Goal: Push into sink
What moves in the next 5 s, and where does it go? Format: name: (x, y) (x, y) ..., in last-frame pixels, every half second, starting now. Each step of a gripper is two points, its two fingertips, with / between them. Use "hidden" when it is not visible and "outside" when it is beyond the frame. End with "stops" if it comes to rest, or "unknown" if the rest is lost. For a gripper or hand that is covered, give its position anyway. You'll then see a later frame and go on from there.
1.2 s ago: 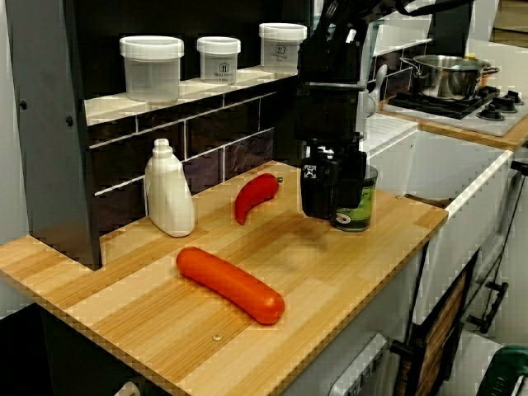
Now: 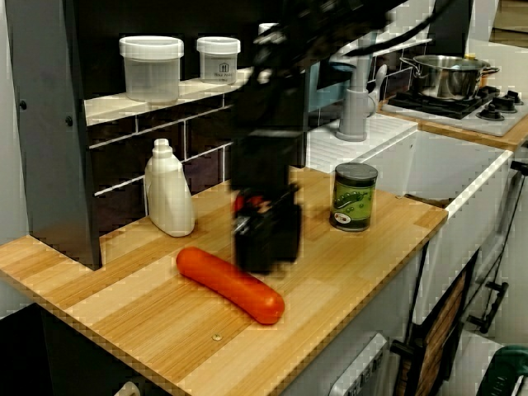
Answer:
orange sausage: (230, 285) (240, 277) (236, 281) (233, 285) stops
green can: (354, 197) (354, 197) (354, 197) (354, 197) (353, 196) (353, 195) (359, 189) (366, 181) (373, 175) (378, 172) (383, 168)
black robot gripper: (252, 271)/(285, 260) (257, 274)/(293, 260) (290, 248)/(324, 233) (318, 226)/(351, 211) (328, 222)/(358, 208) (339, 218)/(365, 205) (342, 211)/(364, 199) (343, 203)/(362, 193) (350, 197)/(366, 187) (365, 193)/(381, 181) (381, 190)/(395, 175)

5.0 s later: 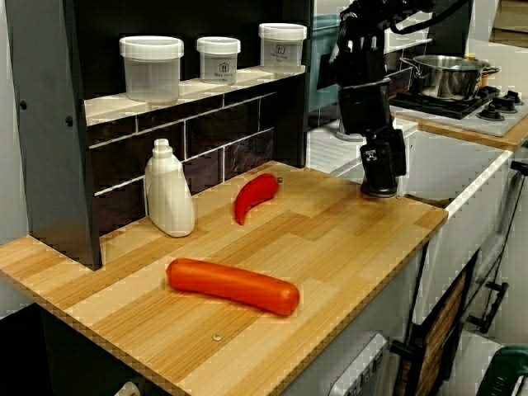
green can: (383, 168) (387, 174) (391, 179) hidden hidden hidden (399, 206) stops
black robot gripper: (381, 190)/(395, 175) (391, 188)/(404, 174) (402, 186)/(414, 172) (409, 188)/(421, 176) (413, 193)/(426, 182) stops

